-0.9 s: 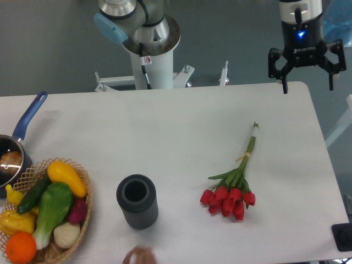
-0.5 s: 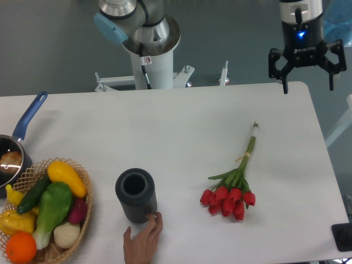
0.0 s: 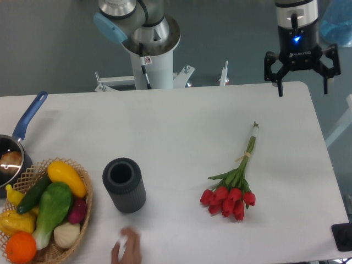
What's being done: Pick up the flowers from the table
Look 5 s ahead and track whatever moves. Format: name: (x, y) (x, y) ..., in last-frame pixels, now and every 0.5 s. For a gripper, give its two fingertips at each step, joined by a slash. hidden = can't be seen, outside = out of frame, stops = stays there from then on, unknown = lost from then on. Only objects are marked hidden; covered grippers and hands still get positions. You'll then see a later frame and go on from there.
bouquet of red tulips: (235, 180) (235, 180) (235, 180) (235, 180) (235, 180) (235, 180) (235, 180) (235, 180) (234, 181) (234, 181) (244, 183)
gripper: (324, 91)/(283, 94) (298, 105)/(261, 105) (276, 133)/(243, 130) (259, 152)/(229, 146) (254, 163)/(225, 156) (252, 176)/(224, 166) (247, 179)/(220, 169) (246, 180)/(222, 171) (243, 182)/(229, 177) (241, 181)/(231, 177) (249, 180)/(239, 176)

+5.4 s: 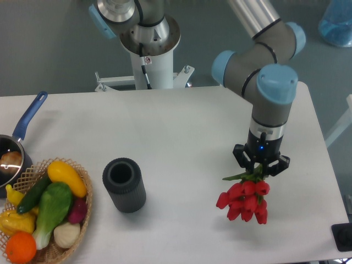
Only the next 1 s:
bouquet of red tulips: (251, 184) (263, 171) (271, 162)
gripper: (263, 179)/(251, 176) (272, 175)/(258, 172) (286, 151)/(271, 148)

